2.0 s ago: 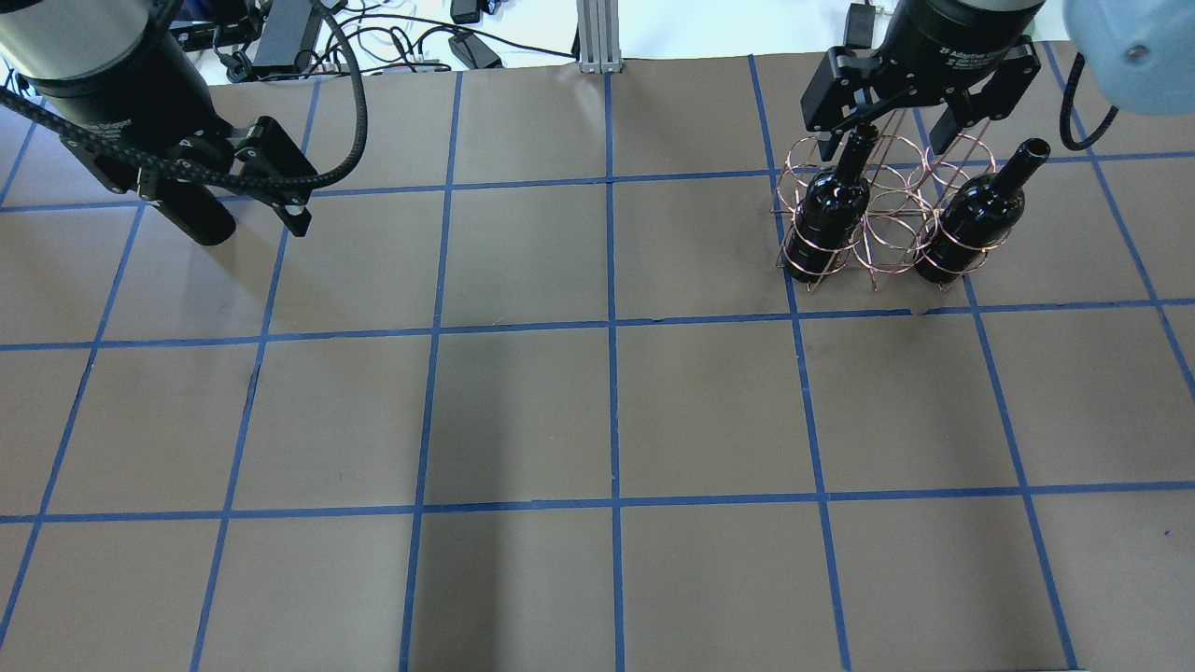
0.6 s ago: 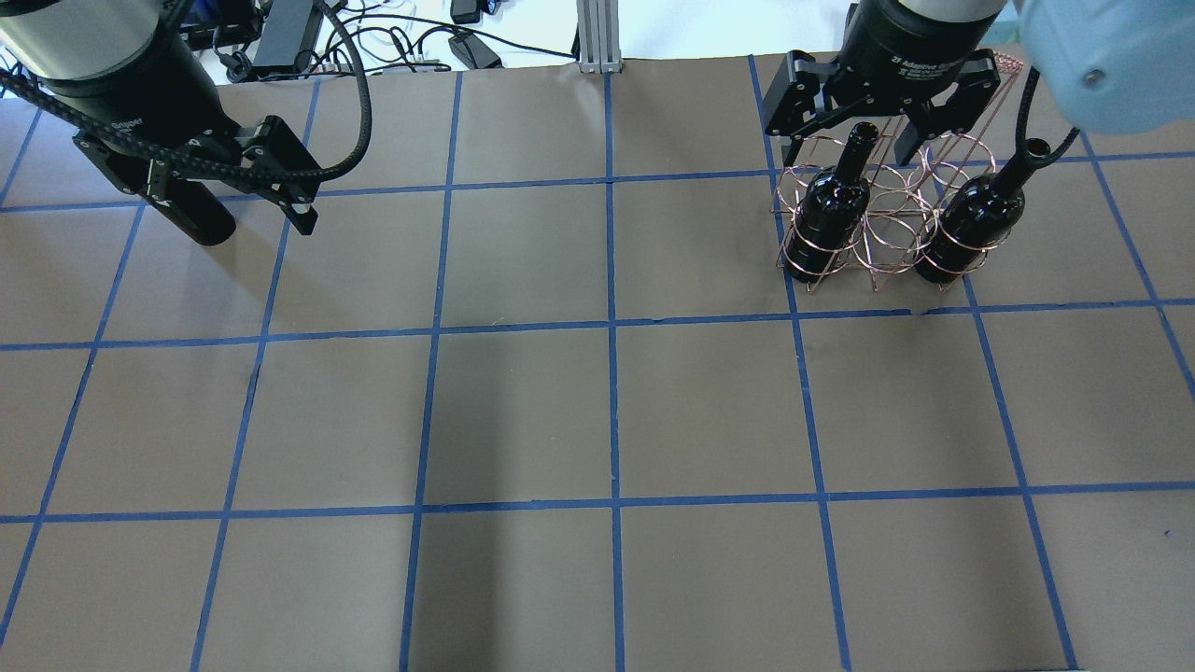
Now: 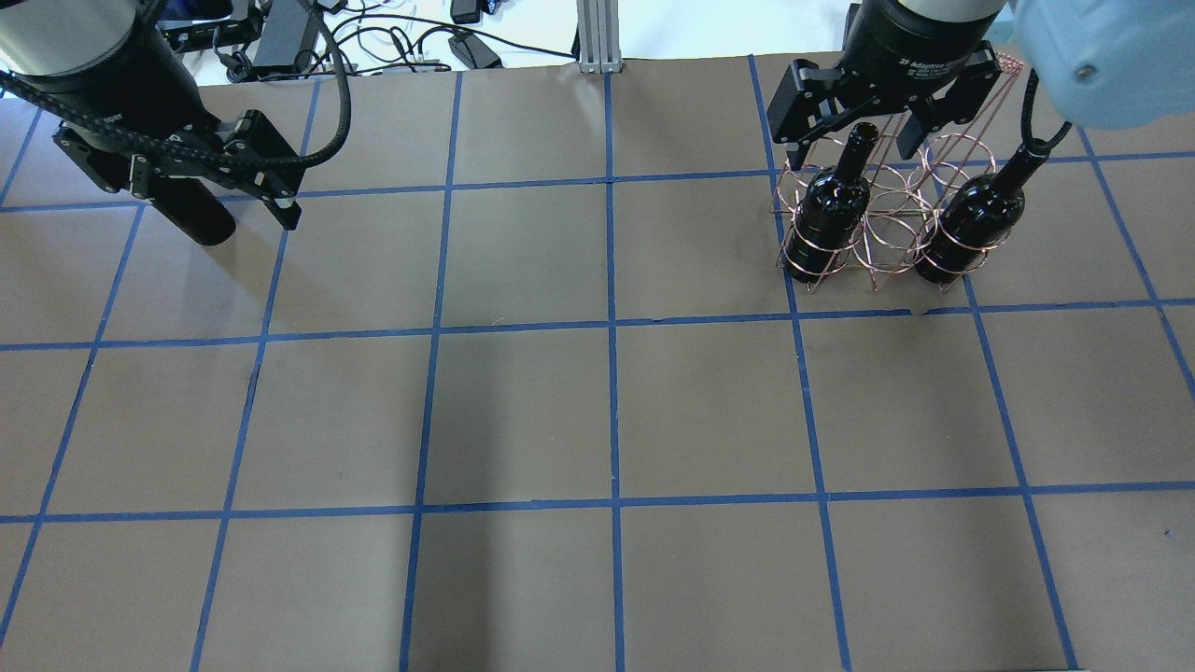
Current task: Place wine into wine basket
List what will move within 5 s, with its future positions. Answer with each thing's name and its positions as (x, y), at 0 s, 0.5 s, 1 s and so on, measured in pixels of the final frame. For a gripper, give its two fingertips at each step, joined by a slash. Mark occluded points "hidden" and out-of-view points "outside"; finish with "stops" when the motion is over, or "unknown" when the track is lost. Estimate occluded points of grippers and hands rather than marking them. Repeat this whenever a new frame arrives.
robot's left gripper: (192, 218)/(292, 222) (154, 207)/(253, 206) (63, 136)/(161, 141) outside/(60, 111) (5, 115)/(82, 119) (49, 124)/(119, 126) (69, 125)/(136, 125) (77, 131)/(140, 131) (97, 134)/(130, 135) (102, 133)/(129, 133) (112, 130)/(136, 130)

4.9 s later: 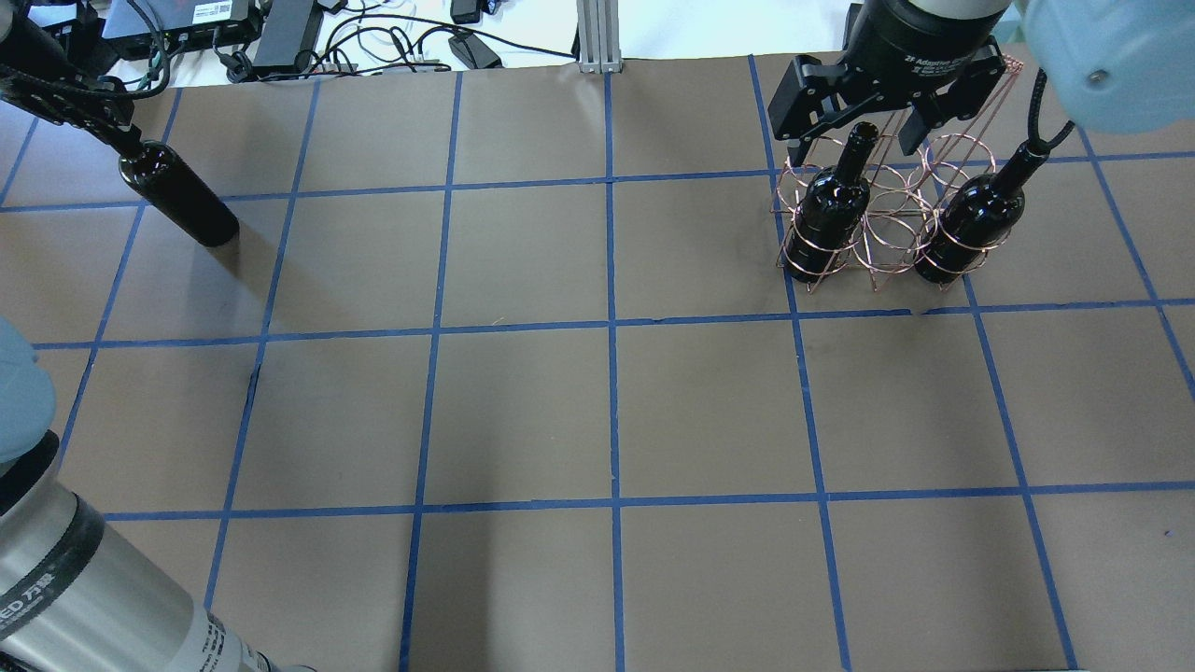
dark wine bottle: (174, 187) (228, 162) (325, 192) (428, 230) (476, 249) (499, 280) (502, 305) (506, 312) (511, 315) (516, 318) (519, 322)
robot's left gripper: (110, 134)/(133, 135) (162, 99)/(188, 99) (265, 121)/(293, 118) (383, 176)/(412, 171) (451, 208)/(480, 206) (467, 232)/(496, 231) (468, 255)/(497, 255) (474, 260)/(502, 260) (478, 262)/(506, 262) (487, 265)/(515, 266) (489, 268)/(517, 268)

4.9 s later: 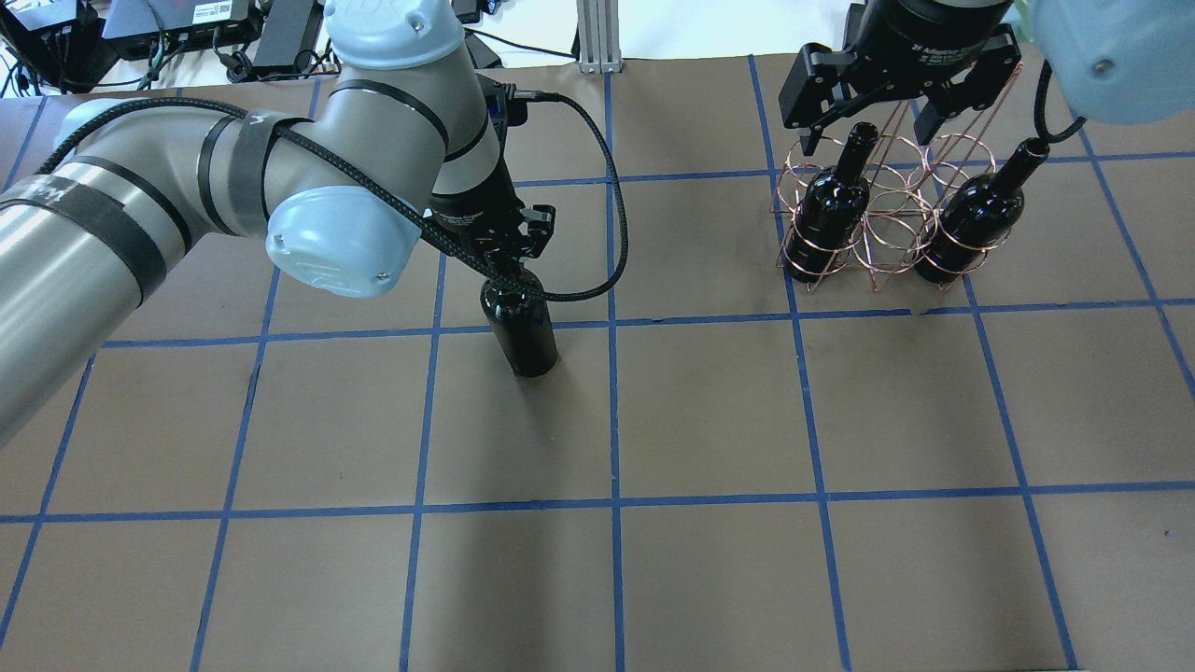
robot's left gripper: (489, 267)/(516, 268) (488, 267)/(518, 268) (461, 263)/(542, 265) (396, 210)/(484, 209) (250, 171)/(340, 171) (155, 169)/(250, 168) (146, 180)/(241, 180) (149, 189)/(243, 190) (152, 202)/(246, 203) (154, 212)/(247, 212) (155, 213)/(249, 213)
robot's right gripper: (810, 145)/(915, 137) (790, 148)/(895, 148) (786, 151)/(892, 151) (789, 151)/(895, 151) (753, 158)/(858, 162) (611, 202)/(706, 214) (500, 224)/(586, 243) (483, 230)/(565, 250) (482, 242)/(558, 256) (484, 256)/(550, 268) (484, 271)/(529, 278)

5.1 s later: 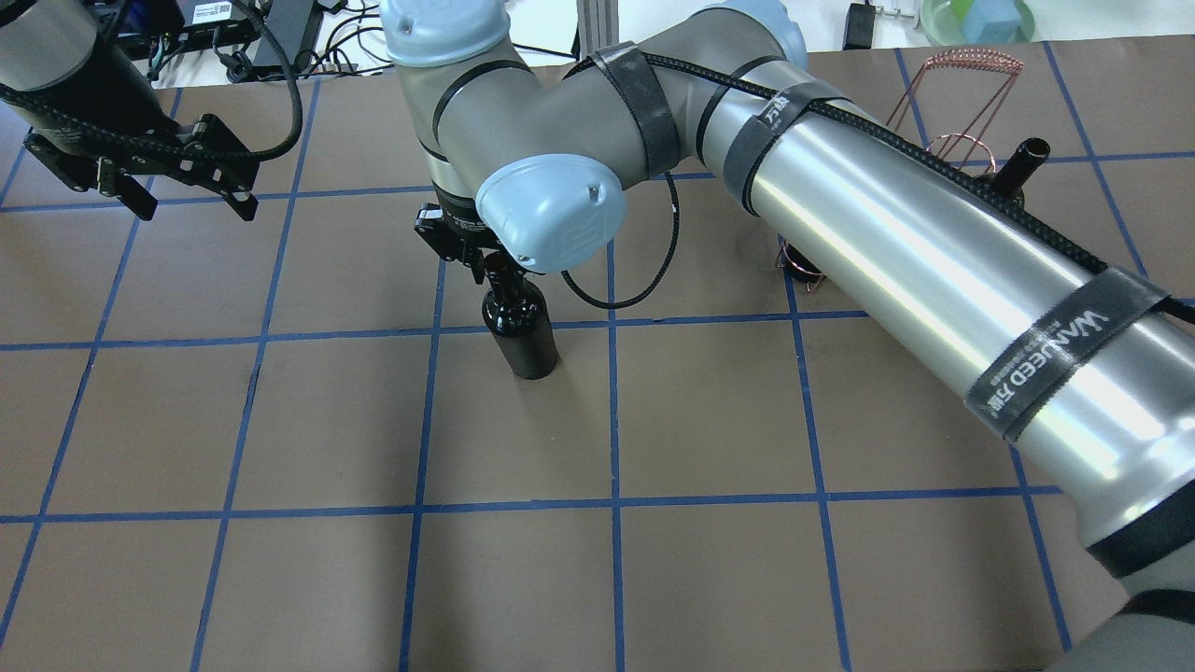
dark wine bottle: (519, 323) (561, 301) (602, 280) (755, 253) (940, 229) (976, 190) (966, 159) (947, 153) (938, 168) (926, 188) (909, 212)
robot's left gripper: (156, 213)/(249, 213) (159, 212)/(252, 213) (158, 213)/(251, 213) (159, 212)/(253, 213) (161, 213)/(254, 213) (169, 216)/(262, 216) (206, 221)/(301, 218) (243, 231)/(341, 226) (252, 238)/(349, 233) (254, 244)/(350, 240) (257, 250)/(352, 245)
robot's right gripper: (484, 272)/(527, 279) (498, 274)/(527, 279) (556, 236)/(587, 241) (741, 187)/(778, 188) (957, 154)/(997, 151) (1025, 111)/(1062, 108) (1001, 87)/(1037, 84) (981, 84)/(1015, 82) (972, 100)/(1004, 97) (960, 117)/(991, 114) (936, 160)/(964, 157)

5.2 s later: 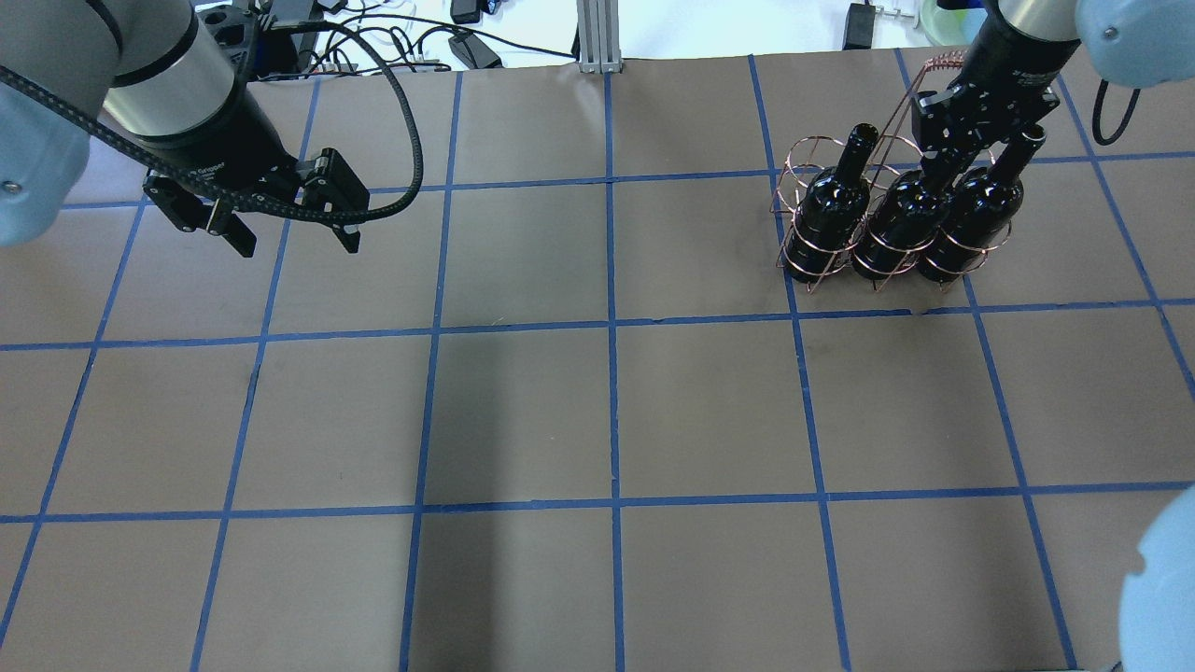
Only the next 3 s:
robot's left gripper: (256, 250)/(352, 245) (255, 250)/(351, 246) (255, 250)/(351, 245) (256, 238)/(352, 233) (247, 228)/(345, 223) stops
robot's right gripper: (932, 167)/(960, 164) (927, 156)/(990, 149) (948, 139)/(1053, 129) (859, 150)/(972, 142) (828, 143)/(933, 135) (812, 149)/(916, 148) (813, 149)/(918, 148)

